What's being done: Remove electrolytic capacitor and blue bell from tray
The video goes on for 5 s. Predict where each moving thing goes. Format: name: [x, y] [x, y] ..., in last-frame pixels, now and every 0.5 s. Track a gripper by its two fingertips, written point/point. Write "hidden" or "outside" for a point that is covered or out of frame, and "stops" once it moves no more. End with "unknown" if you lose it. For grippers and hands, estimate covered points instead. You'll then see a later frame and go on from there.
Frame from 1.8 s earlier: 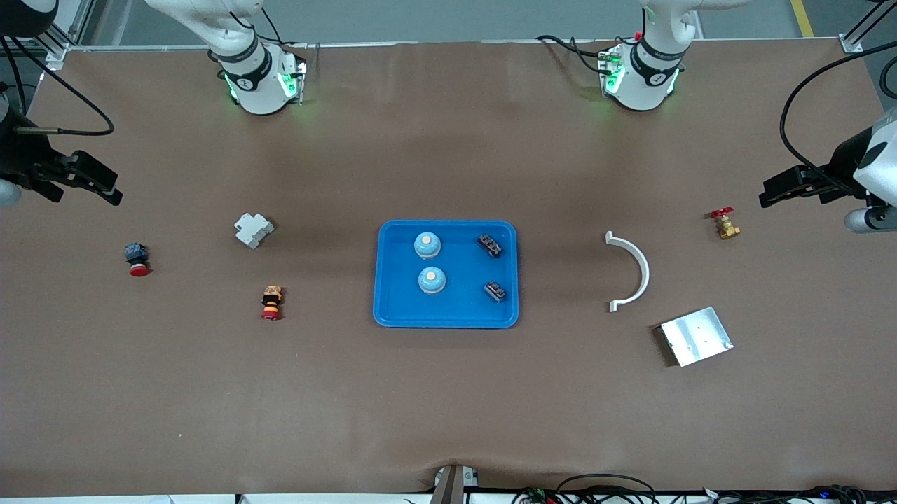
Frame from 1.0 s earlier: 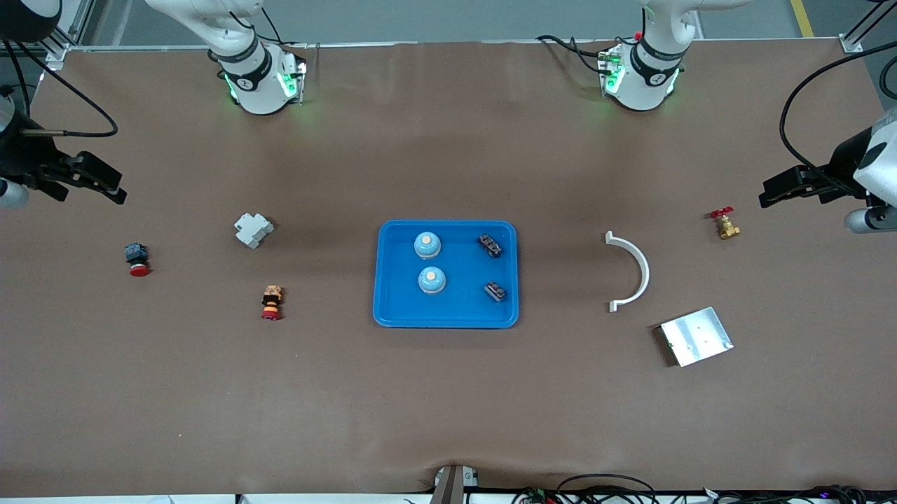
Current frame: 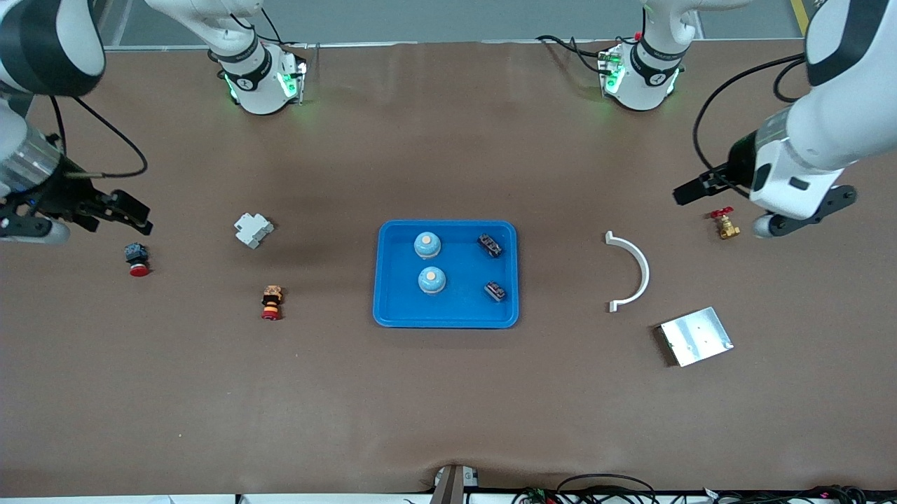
robot's left gripper: [680, 199]/[726, 178] [616, 217]/[655, 192] [546, 248]/[575, 215] [507, 267]/[529, 233] [495, 268]/[516, 236] [485, 265]/[506, 235] [480, 269]/[502, 240] [476, 268]/[498, 240] stops
robot's right gripper: [98, 227]/[147, 230] [152, 248]/[195, 258] [230, 253]/[265, 272] [289, 250]/[320, 274] [308, 247]/[338, 272] [324, 246]/[353, 270] [349, 246]/[377, 271] [375, 242]/[402, 266] [395, 235]/[421, 259] [408, 232]/[432, 256] [415, 233]/[438, 257]

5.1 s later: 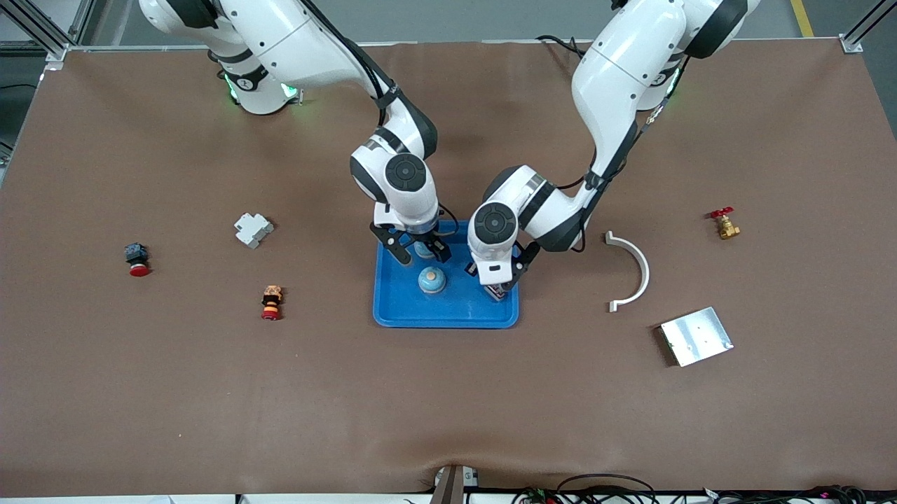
blue bell: [428, 245] [428, 245] [429, 249] [418, 253] [382, 255] hidden [234, 254] [184, 244] [148, 227] [158, 223] [165, 221]
robot's left gripper: [480, 263]/[492, 247] [482, 260]/[489, 250] [483, 268]/[489, 258] [503, 260]/[512, 251] [541, 251]/[552, 245] [588, 254]/[601, 250] [592, 262]/[606, 260] [592, 281]/[605, 279] stops
robot's right gripper: [415, 233]/[439, 257] [417, 238]/[437, 258] [420, 243]/[436, 258] [413, 247]/[430, 263] [373, 245]/[394, 259] [294, 252]/[321, 261] [212, 255]/[242, 258] [168, 248]/[196, 245] [128, 231]/[156, 227] [144, 226]/[170, 222] [150, 225]/[175, 221]

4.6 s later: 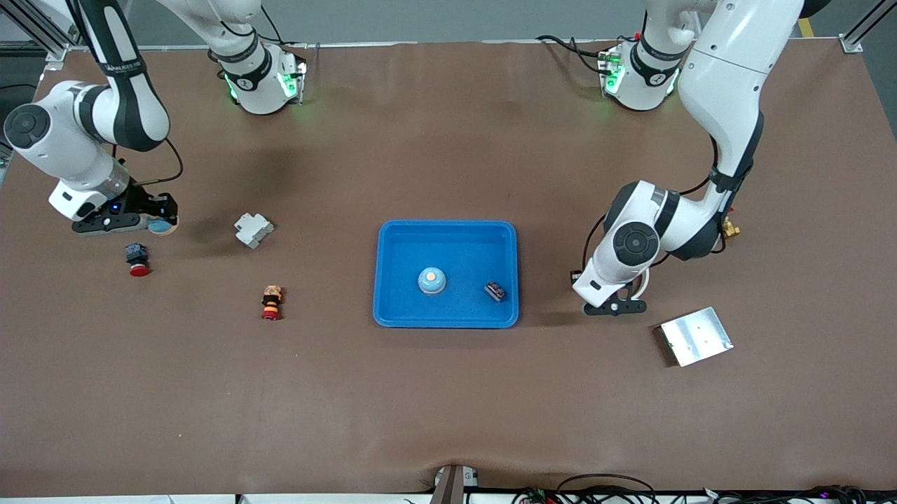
blue bell: [161, 221] [167, 221] [173, 220] [178, 220] [181, 222] [184, 224] stops
robot's left gripper: [589, 283]/[602, 283] [587, 283]/[599, 283] [582, 283]/[604, 282] [575, 283]/[611, 281] [567, 293]/[601, 279] [553, 305]/[581, 281] [529, 310]/[552, 281] [501, 306]/[524, 277] [488, 304]/[511, 277] [483, 303]/[505, 276] [478, 303]/[501, 277]
robot's right gripper: [146, 225]/[172, 222] [153, 225]/[178, 222] [158, 223]/[182, 220] [165, 222]/[188, 220] [167, 225]/[189, 223] [168, 228]/[192, 226] [172, 229]/[195, 226] [169, 228]/[200, 226] [169, 229]/[202, 227] [161, 232]/[196, 228] [153, 228]/[189, 224]

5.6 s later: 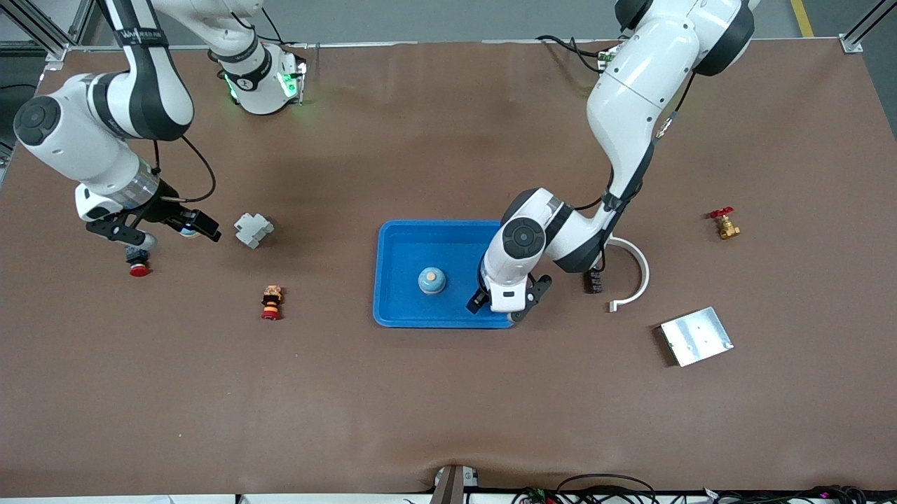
robot's left gripper: [477, 305]/[498, 280] [481, 302]/[489, 292] [482, 300]/[490, 290] [497, 289]/[506, 279] [529, 275]/[541, 267] [593, 253]/[606, 247] [670, 238]/[686, 236] [699, 246]/[714, 246] [677, 261]/[691, 262] [669, 267]/[683, 268] [664, 273]/[677, 274]
robot's right gripper: [182, 228]/[216, 237] [156, 231]/[194, 242] [181, 230]/[218, 242] [239, 240]/[272, 258] [298, 245]/[330, 268] [337, 253]/[367, 278] [361, 254]/[391, 278] [384, 259]/[410, 285] [397, 261]/[421, 288] [408, 263]/[430, 290] [411, 265]/[433, 292]

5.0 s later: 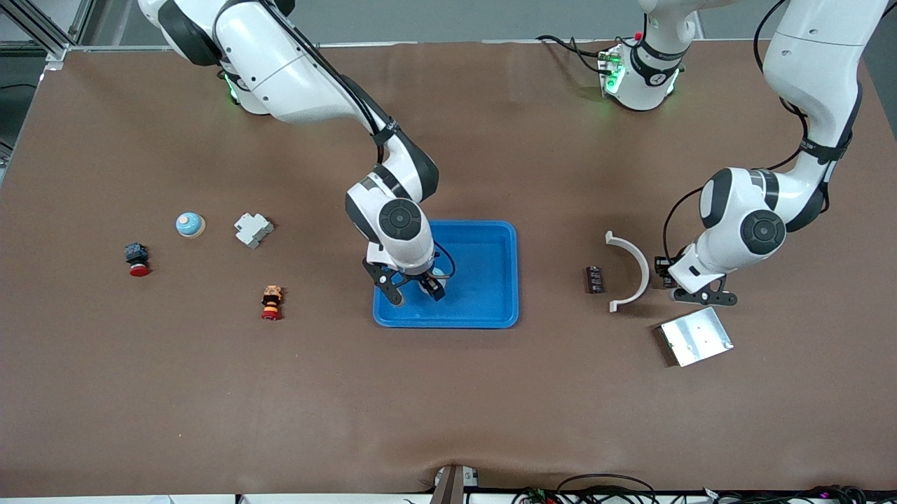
blue bell: [432, 280] [432, 280] [432, 280] [432, 280] [432, 280] [418, 280] [370, 277] [310, 273] [272, 271] [230, 263] [218, 263]
robot's left gripper: [664, 273]/[677, 274] [663, 275]/[677, 277] [665, 276]/[679, 277] [665, 276]/[685, 277] [660, 277]/[697, 278] [678, 266]/[718, 266] [715, 228]/[758, 226] [730, 182]/[776, 180] [759, 168]/[812, 166] [752, 174]/[812, 175] [761, 174]/[822, 175]
robot's right gripper: [411, 265]/[433, 292] [415, 264]/[436, 291] [418, 265]/[439, 292] [419, 266]/[439, 291] [422, 271]/[436, 289] [403, 267]/[420, 285] [370, 264]/[391, 281] [294, 266]/[319, 281] [262, 263]/[288, 277] [216, 259]/[243, 268] [203, 259]/[230, 266]

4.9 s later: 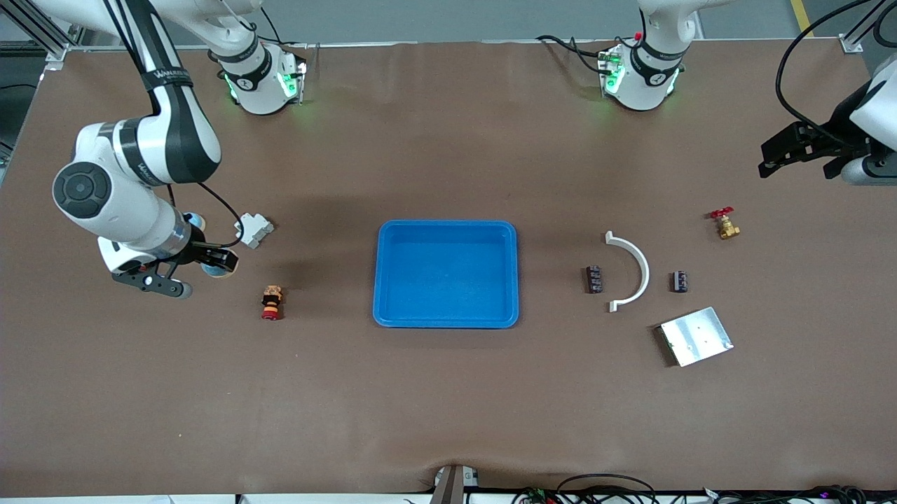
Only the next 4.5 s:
blue bell: [219, 262] [214, 270] [214, 272] [213, 275] [215, 281] stops
robot's left gripper: [761, 174]/[822, 174] [769, 177]/[829, 176] [763, 177]/[822, 177] [766, 178]/[825, 176] [755, 177]/[813, 176] [764, 177]/[822, 176] [766, 178]/[824, 176] [771, 180]/[829, 177] [772, 183]/[830, 180] [775, 187]/[833, 184]
robot's right gripper: [204, 260]/[231, 267] [200, 267]/[226, 274] [200, 269]/[225, 277] [197, 272]/[222, 279] [203, 279]/[226, 287] [200, 283]/[222, 290] [198, 283]/[220, 290] [201, 283]/[221, 290] stops

